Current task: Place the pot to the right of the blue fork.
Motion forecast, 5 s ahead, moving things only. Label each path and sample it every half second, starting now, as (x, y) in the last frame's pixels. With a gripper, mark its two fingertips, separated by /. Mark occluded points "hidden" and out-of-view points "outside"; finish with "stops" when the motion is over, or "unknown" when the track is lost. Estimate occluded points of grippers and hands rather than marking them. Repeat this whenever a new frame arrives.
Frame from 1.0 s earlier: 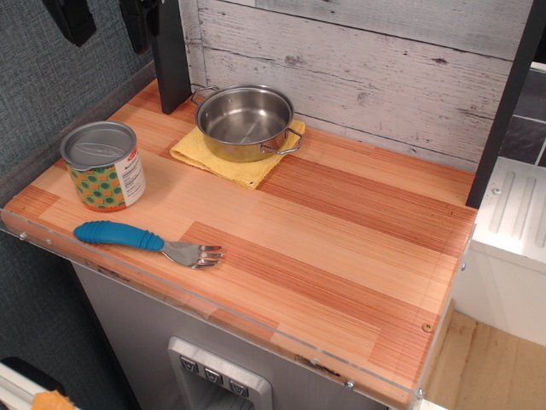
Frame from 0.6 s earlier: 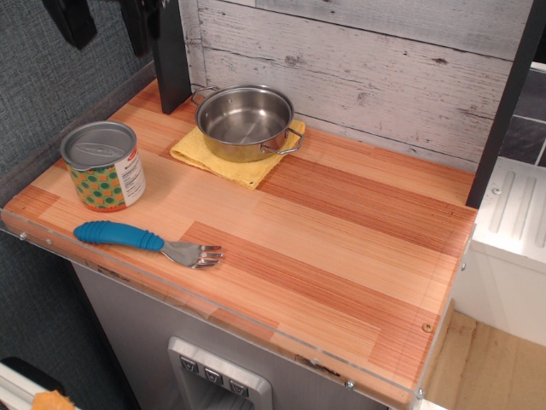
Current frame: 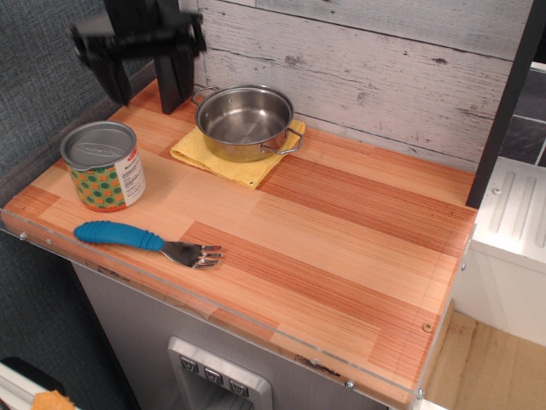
small steel pot: (245, 122) (245, 122) (245, 122) (245, 122) (248, 121) (251, 112) (255, 103) (269, 127) (288, 181) (302, 239) (324, 267)
black robot gripper: (123, 103)/(186, 97) (161, 114)/(219, 102) (182, 137)/(233, 124) (192, 143)/(225, 134) (204, 147)/(217, 137) (202, 139)/(216, 128) (200, 131)/(215, 120) (209, 156)/(225, 144) (229, 221)/(247, 206) (253, 288)/(269, 269) (275, 316)/(291, 297)

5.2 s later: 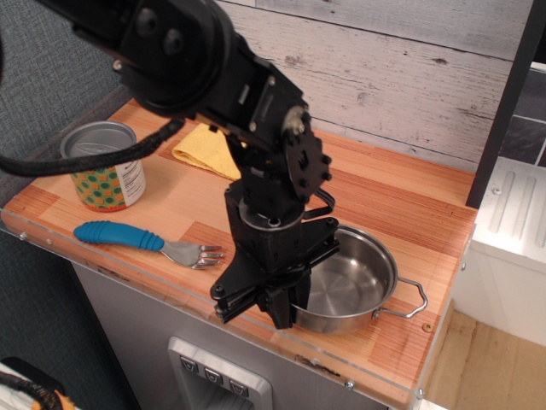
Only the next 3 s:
black robot gripper: (284, 327)/(300, 308) (272, 333)/(301, 311) (227, 322)/(291, 289) (234, 260)/(307, 241) (241, 197)/(323, 193) (218, 137)/(299, 140) (215, 78)/(294, 83)

